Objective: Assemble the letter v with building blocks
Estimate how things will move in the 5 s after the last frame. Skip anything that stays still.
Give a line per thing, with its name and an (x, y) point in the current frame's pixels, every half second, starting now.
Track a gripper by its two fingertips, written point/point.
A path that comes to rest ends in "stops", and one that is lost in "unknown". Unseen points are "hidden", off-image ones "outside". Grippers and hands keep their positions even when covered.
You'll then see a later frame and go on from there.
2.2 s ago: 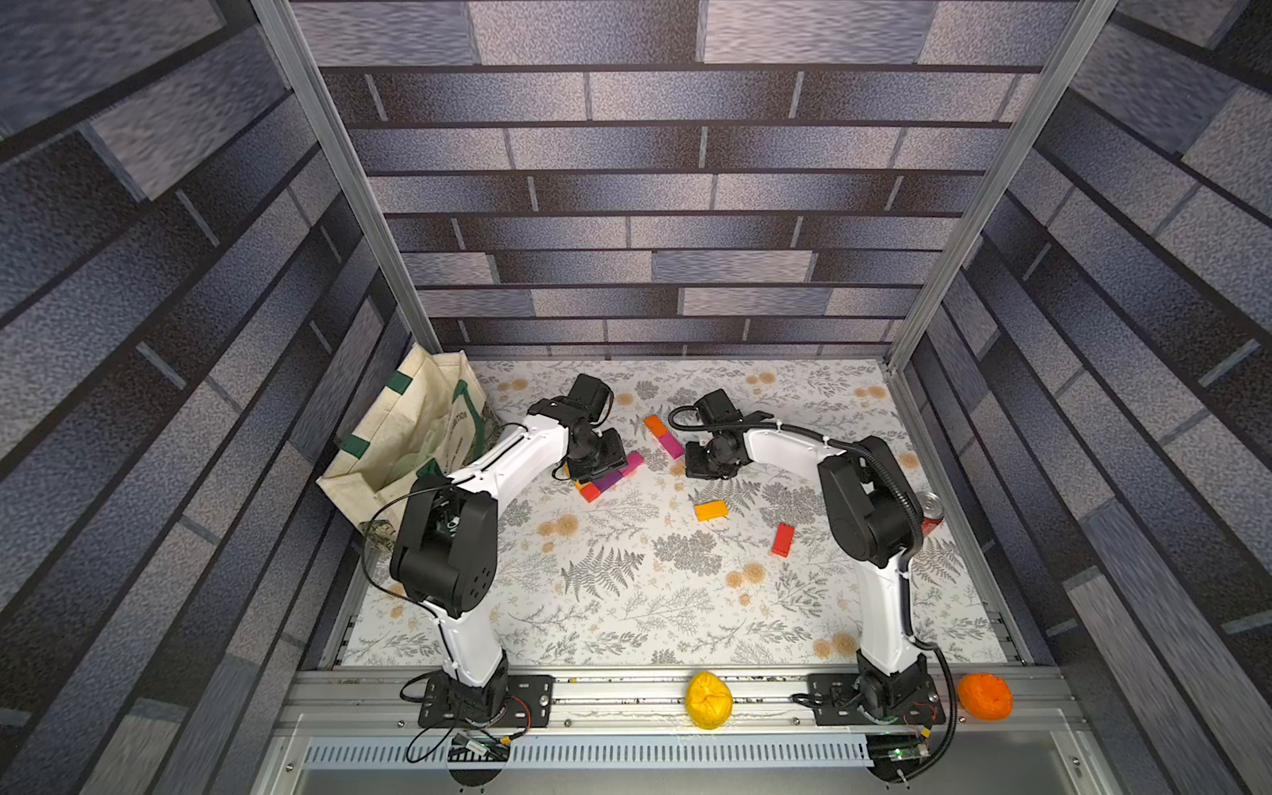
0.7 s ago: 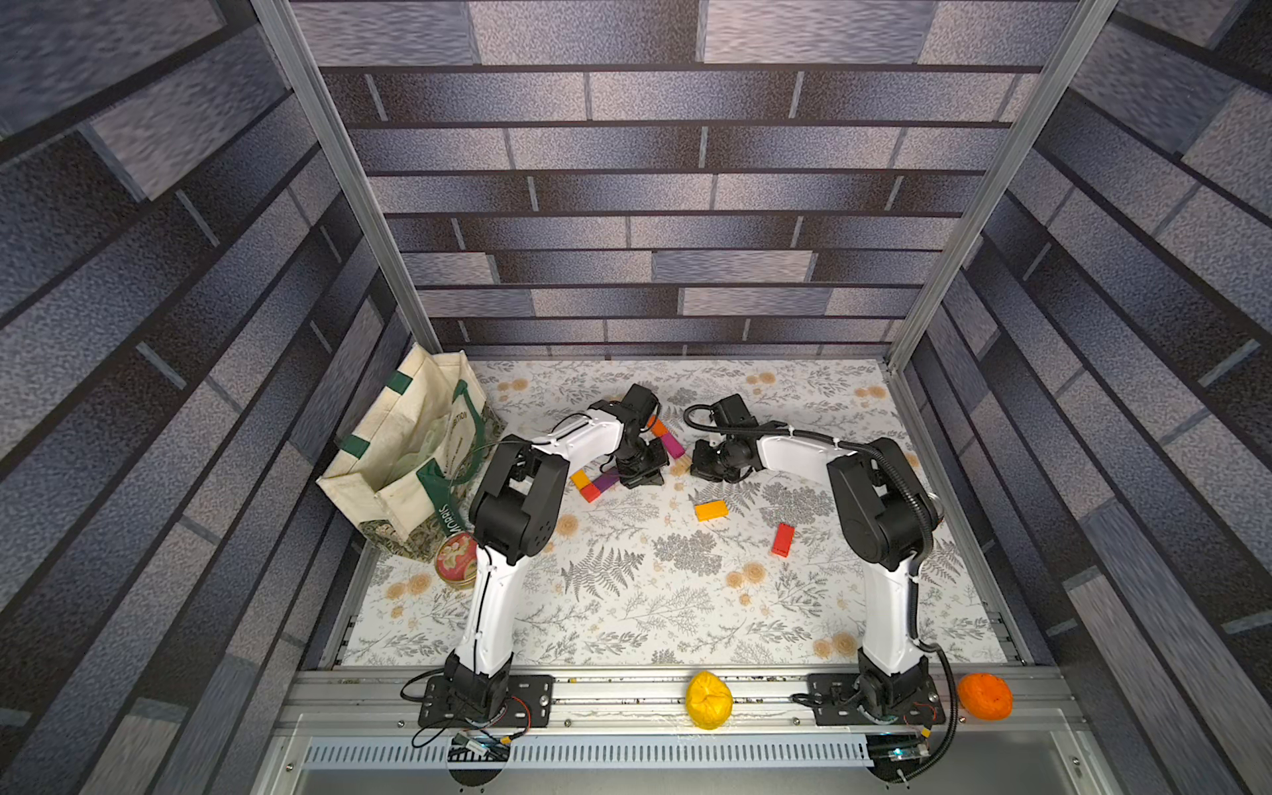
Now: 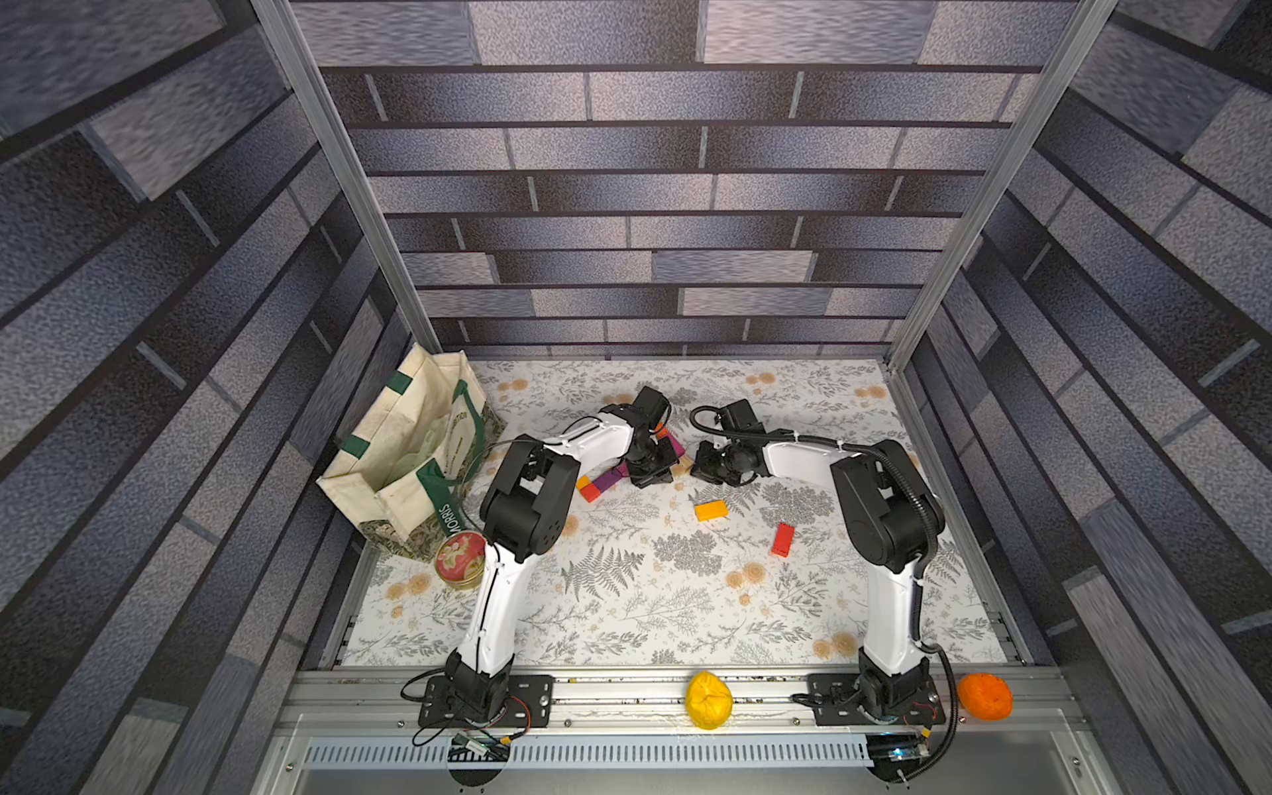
robot's left gripper: (671, 479)/(671, 479) (675, 473)/(675, 473) (675, 472)/(675, 472) (675, 469)/(675, 469) (675, 466)/(675, 466) (670, 471)/(670, 471) (666, 473)/(666, 473) (665, 473)/(666, 473) (656, 477)/(656, 477) (653, 441)/(665, 439) (681, 477)/(704, 488)
robot's right gripper: (693, 473)/(693, 473) (692, 474)/(692, 474) (691, 474)/(691, 474) (690, 473)/(690, 473) (689, 472)/(689, 472) (690, 471)/(690, 471) (690, 468)/(690, 469) (690, 468)/(691, 468) (706, 479)/(706, 479) (734, 458)/(735, 458) (767, 488)/(781, 494)

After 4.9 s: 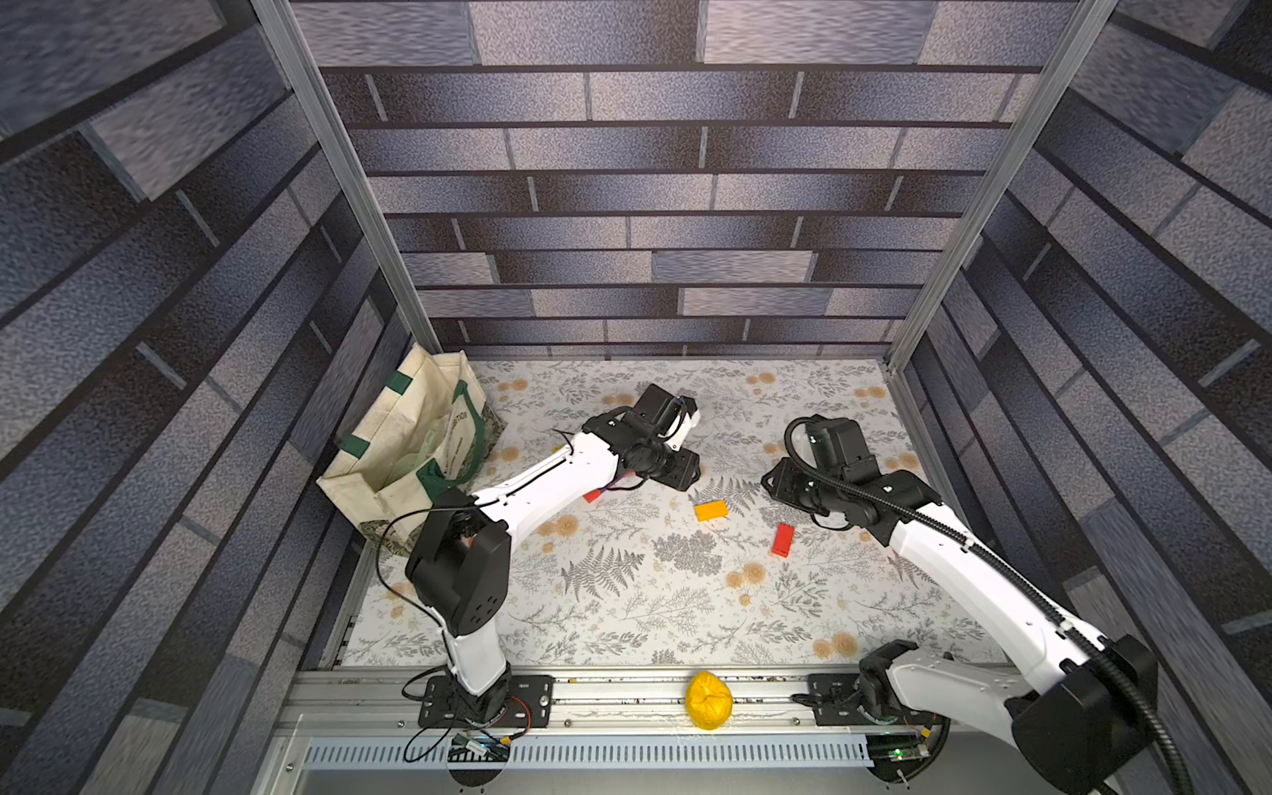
yellow-orange block: (712, 511) (711, 511) (710, 511) hidden hidden hidden hidden (699, 451) stops
robot's left gripper: (675, 468)/(697, 476) (694, 502)/(716, 520) (701, 504)/(719, 524) (702, 505)/(714, 520) (710, 503)/(719, 514) (720, 443)/(729, 453) (700, 439)/(709, 448) (701, 441)/(709, 451) (699, 441)/(707, 451) (697, 441)/(709, 456) (691, 427)/(714, 456)
robot's right gripper: (763, 479)/(775, 484) (771, 498)/(800, 511) (771, 500)/(803, 514) (771, 503)/(805, 518) (771, 505)/(805, 520) (768, 509)/(801, 525) (758, 511)/(789, 528) stops

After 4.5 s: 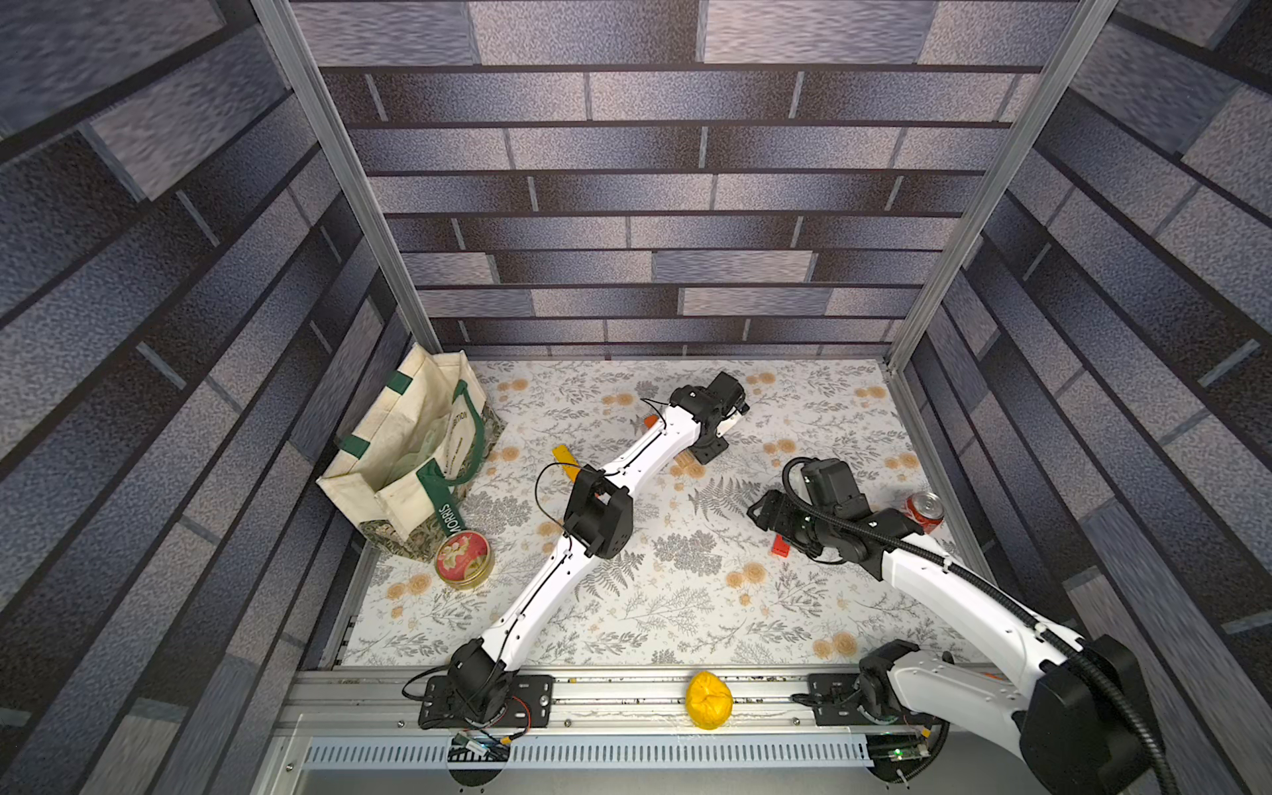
robot's left gripper: (696, 440)/(709, 456) (691, 427)/(715, 457) (701, 404)/(733, 435) (639, 337)/(678, 337) (609, 420)/(645, 418) (592, 425)/(625, 416) (600, 435)/(632, 424) (605, 438)/(637, 427) stops
robot's right gripper: (750, 511)/(780, 529) (750, 511)/(780, 529) (758, 503)/(790, 521) (743, 477)/(777, 490) (720, 425)/(753, 433) (708, 427)/(738, 435) (701, 436)/(725, 443) (699, 435)/(723, 443) stops

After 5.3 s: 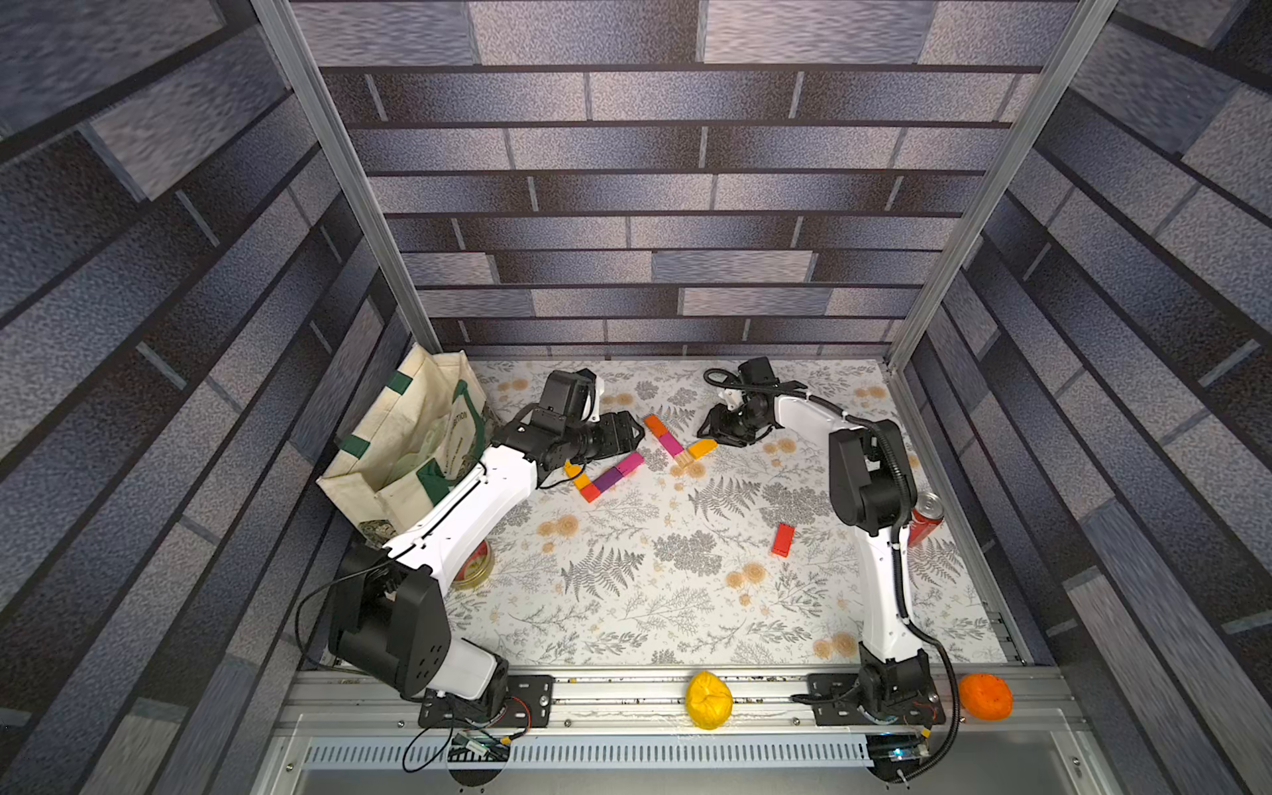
robot's left gripper: (612, 443)/(645, 434) (613, 444)/(646, 435) (613, 444)/(646, 435) (613, 444)/(646, 435) (612, 447)/(645, 438) (612, 448)/(646, 439) (612, 448)/(645, 439) (629, 430)/(661, 427) (686, 445)/(720, 451) (737, 490)/(769, 504) (759, 523)/(789, 543)
robot's right gripper: (699, 435)/(713, 441) (699, 436)/(712, 441) (700, 437)/(710, 441) (700, 437)/(709, 441) (700, 438)/(708, 441) (699, 437)/(708, 441) (692, 430)/(712, 438) (714, 416)/(741, 425) (769, 441)/(805, 452) (812, 486)/(847, 504) (833, 512)/(865, 532)

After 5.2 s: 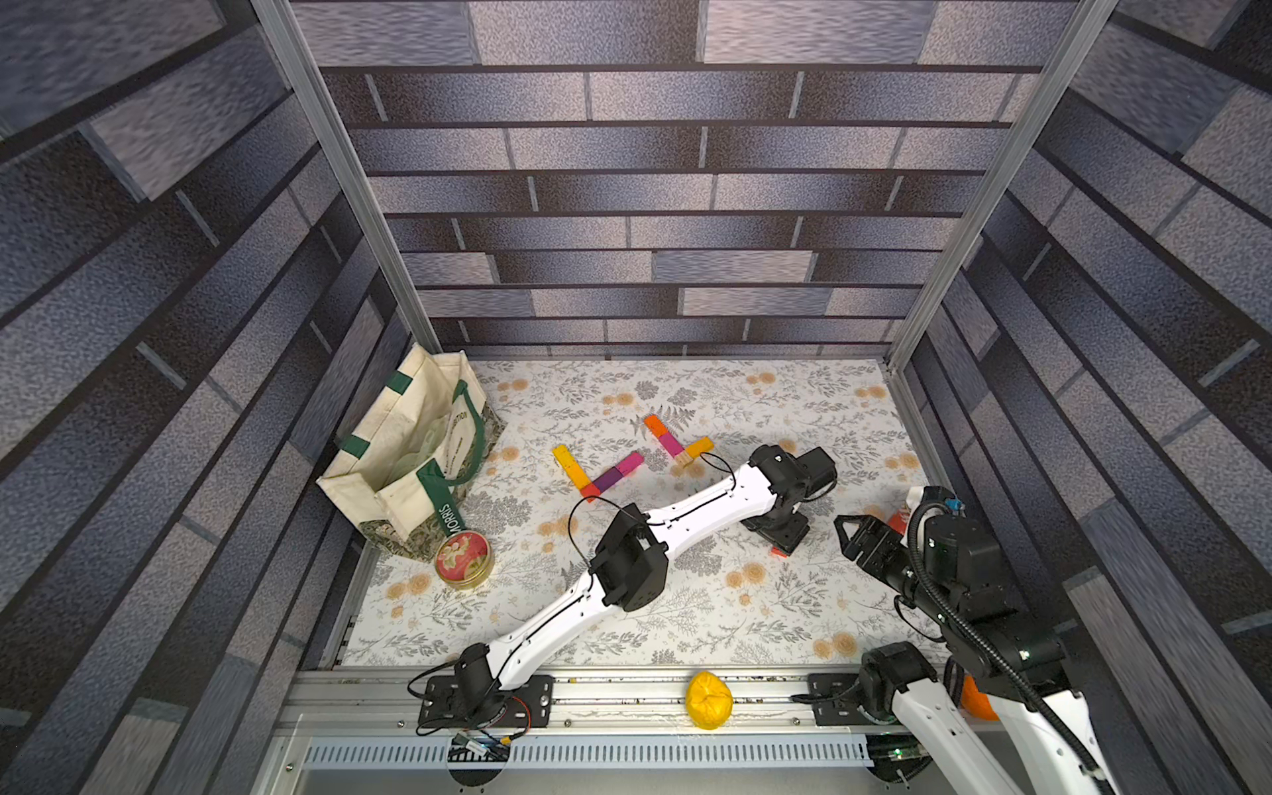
red block: (783, 539) (783, 539) (781, 539) (776, 536) (771, 533) (763, 520) (751, 501) hidden hidden hidden hidden
robot's left gripper: (755, 525)/(785, 546) (759, 527)/(790, 549) (763, 528)/(790, 547) (758, 522)/(778, 537) (762, 524)/(777, 536) (761, 522)/(773, 531) (738, 466)/(751, 472) (734, 434)/(745, 441) stops
robot's right gripper: (838, 518)/(870, 539) (842, 530)/(874, 550) (844, 535)/(876, 556) (842, 536)/(874, 557) (840, 537)/(873, 558) (836, 540)/(868, 561) (825, 530)/(856, 551) (815, 523)/(846, 545) (805, 516)/(836, 537) stops

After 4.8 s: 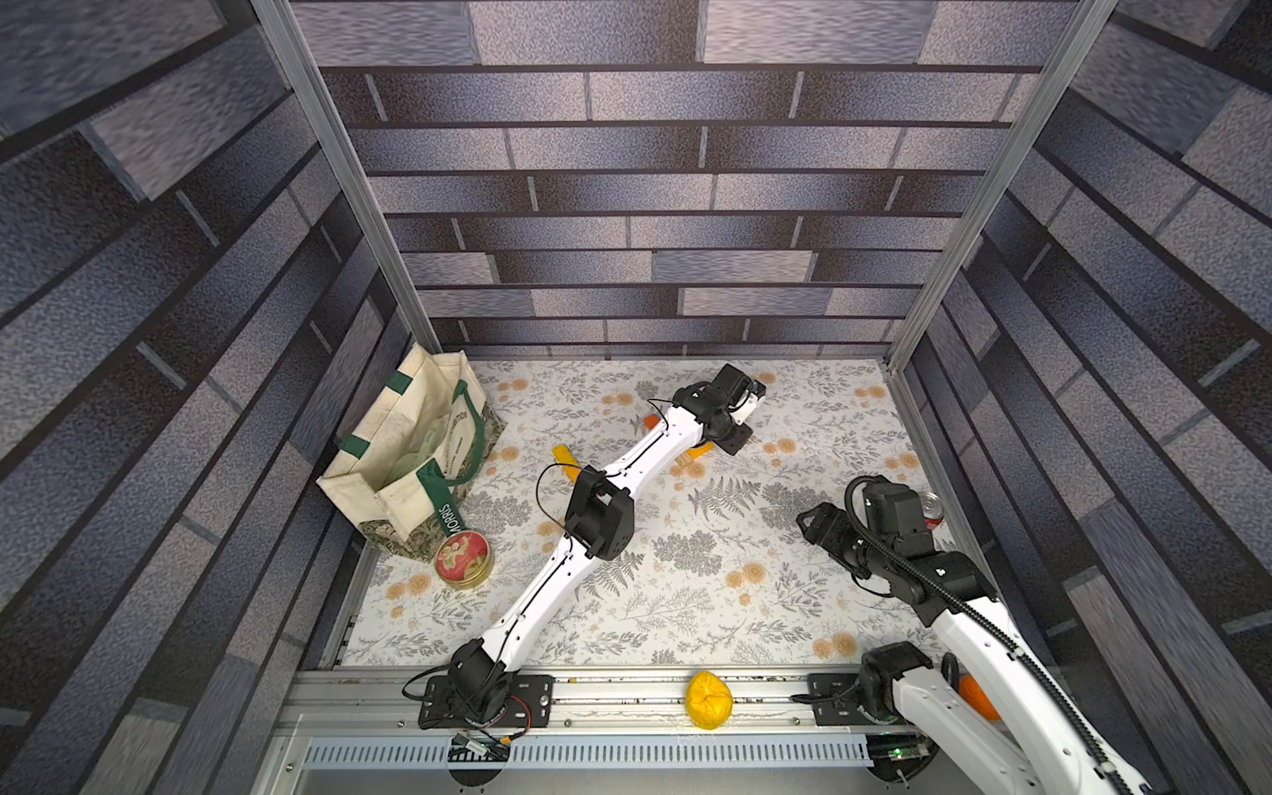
robot's left gripper: (733, 434)/(744, 443) (732, 443)/(745, 455) (728, 427)/(755, 448) (688, 361)/(716, 367) (665, 388)/(694, 391) (635, 393)/(664, 390) (611, 412)/(639, 405) (604, 414)/(632, 406) (601, 422)/(629, 414) stops
robot's right gripper: (799, 518)/(828, 540) (798, 517)/(826, 539) (791, 515)/(820, 536) (762, 475)/(792, 493) (733, 448)/(758, 463) (730, 438)/(754, 451) (738, 443)/(761, 455) (734, 438)/(755, 450) (733, 443)/(749, 453) (733, 445)/(744, 452) (726, 437)/(736, 444)

